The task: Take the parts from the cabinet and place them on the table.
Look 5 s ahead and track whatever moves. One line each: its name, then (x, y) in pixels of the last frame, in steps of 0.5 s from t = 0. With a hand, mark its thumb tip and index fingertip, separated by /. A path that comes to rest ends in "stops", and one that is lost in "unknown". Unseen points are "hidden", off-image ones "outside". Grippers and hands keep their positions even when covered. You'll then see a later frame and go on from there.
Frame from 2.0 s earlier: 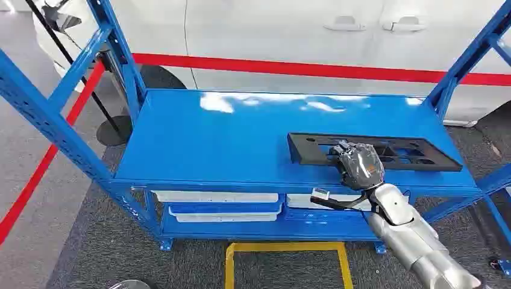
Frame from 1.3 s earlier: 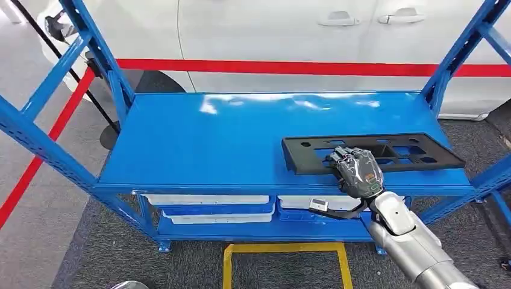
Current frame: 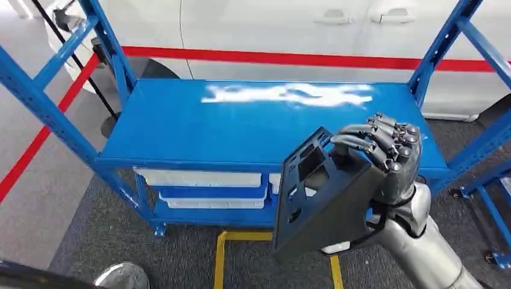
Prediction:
black plastic panel with cutouts: (323, 194) (307, 194) (303, 185) (305, 169) (307, 156) (306, 151) (304, 149) (303, 147) (301, 144) (300, 142) (293, 144)
right robot hand: (339, 160)/(331, 140) (337, 164)/(329, 147) (329, 154)/(318, 136) (321, 134)/(308, 119) (314, 119)/(300, 106) (311, 115)/(297, 102) (308, 113)/(294, 101) (307, 110)/(293, 98) (305, 106)/(291, 95) (304, 105)/(290, 93) (295, 109)/(280, 97)

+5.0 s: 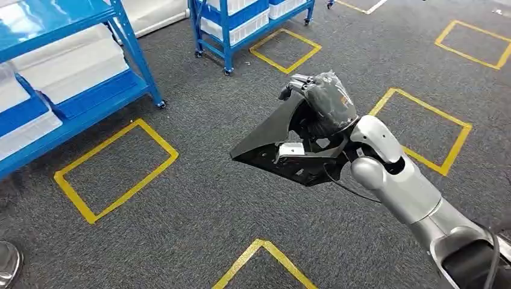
black plastic panel with cutouts: (293, 144) (291, 149) (292, 148) (319, 73) (383, 10) (417, 7) (417, 11) (430, 11) (458, 9) (486, 7) (489, 28)
right robot hand: (295, 109)/(280, 97) (293, 113)/(278, 102) (293, 113)/(278, 102) (316, 27)/(302, 17) outside outside outside outside outside outside outside

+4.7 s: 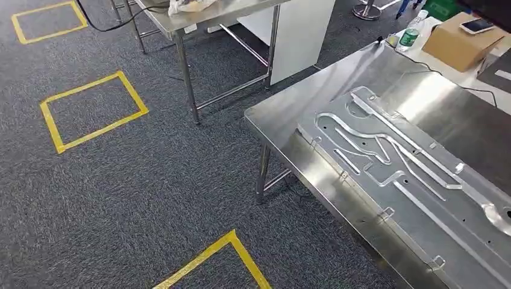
black plastic panel with cutouts: (497, 6) (485, 43) (473, 80) (474, 78) (470, 76) (460, 79) (447, 92) (441, 112) (440, 133) (446, 148) (464, 156)
right robot hand: outside outside (469, 42)/(465, 23) (474, 40)/(468, 23) (463, 35)/(458, 18) (446, 36)/(441, 20) (424, 44)/(415, 28) (414, 52)/(403, 36) (413, 60)/(403, 43) (424, 65)/(415, 47) (453, 68)/(445, 50)

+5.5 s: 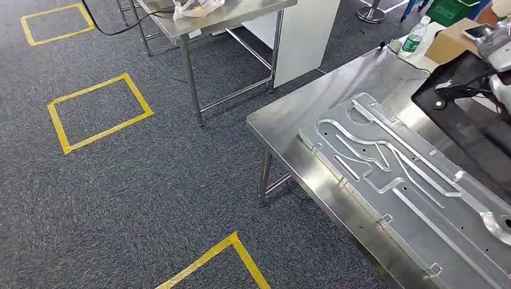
black plastic panel with cutouts: (478, 127) (458, 114) (437, 102) (417, 89) (442, 75) (467, 61) (474, 75) (468, 113) (464, 148) (471, 166) (488, 166)
right robot hand: (481, 57)/(475, 41) outside outside outside outside outside (467, 38)/(461, 22) (443, 68)/(435, 54) (430, 97)/(420, 85) (432, 106)/(422, 94) outside

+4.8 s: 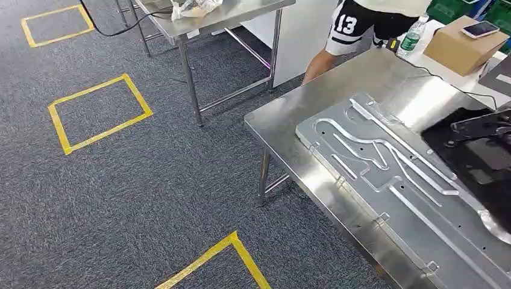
black plastic panel with cutouts: (487, 168) (489, 164) (481, 157) (481, 158) (483, 159) stops
human hand on the left: outside (327, 1)/(326, 6) (360, 37)/(360, 50) (410, 109)/(410, 129) (442, 131)/(434, 152) (452, 145)/(440, 162) (457, 148)/(443, 165) (462, 148)/(446, 167) (468, 149)/(448, 168) (470, 149)/(448, 167) (472, 148)/(448, 165)
human hand on the right: outside outside (435, 26)/(426, 44) (461, 80)/(446, 103) (468, 102)/(452, 108) (468, 107)/(452, 109) (479, 106)/(465, 108) (492, 104)/(481, 108) (505, 103)/(497, 107) (506, 99)/(503, 104) (504, 94)/(506, 99)

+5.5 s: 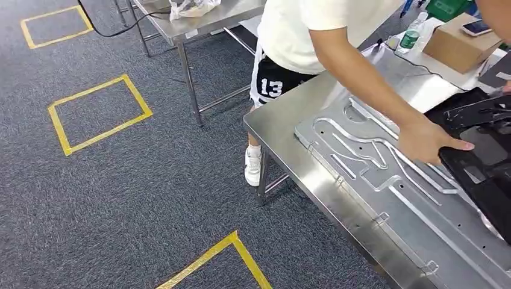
black plastic panel with cutouts: (483, 160) (476, 158) (471, 161) (468, 161) (463, 156) (455, 151) (456, 154) (456, 159) (443, 165) (431, 171) (423, 174)
human hand on the left: (473, 147)/(447, 164) (458, 140)/(430, 157) (444, 134)/(418, 151) (440, 131)/(414, 149) (436, 126)/(410, 144) (422, 119)/(399, 137) (464, 119)/(451, 143) (506, 119)/(502, 150) (488, 117)/(484, 152) (471, 115)/(465, 154) (460, 114)/(454, 155)
human hand on the right: (502, 89)/(509, 95) (487, 85)/(499, 86) (473, 79)/(486, 81) (467, 76)/(481, 78) (462, 69)/(476, 72) (447, 63)/(462, 66) (442, 59)/(458, 62) stops

